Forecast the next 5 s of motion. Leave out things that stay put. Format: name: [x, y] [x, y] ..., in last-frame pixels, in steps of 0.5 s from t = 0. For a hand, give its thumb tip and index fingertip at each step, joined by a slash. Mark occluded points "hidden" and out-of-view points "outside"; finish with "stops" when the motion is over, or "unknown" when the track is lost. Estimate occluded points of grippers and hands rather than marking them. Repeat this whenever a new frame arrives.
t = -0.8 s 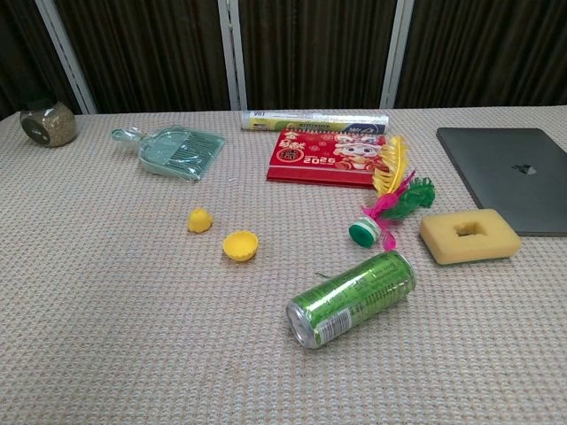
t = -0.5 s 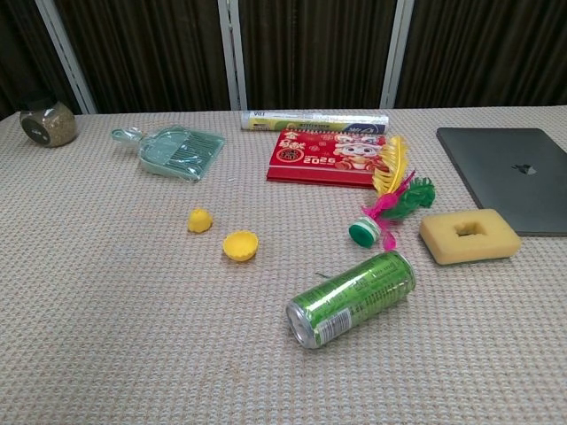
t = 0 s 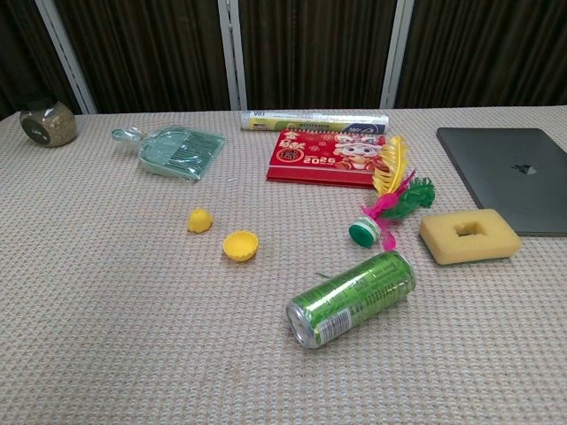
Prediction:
small yellow toy chick: [199, 220] [199, 220] [199, 220] [199, 220] [199, 220] [198, 220] [219, 218] [236, 220] [240, 236] [240, 243] [240, 243]
robot hand: outside outside [66, 200]/[86, 163] [189, 223]/[201, 190] [192, 238]/[202, 207] [197, 228]/[200, 209] [216, 227]/[221, 207] [233, 229]/[239, 208] [236, 247]/[249, 214] [209, 241]/[234, 179] [172, 214]/[195, 136]

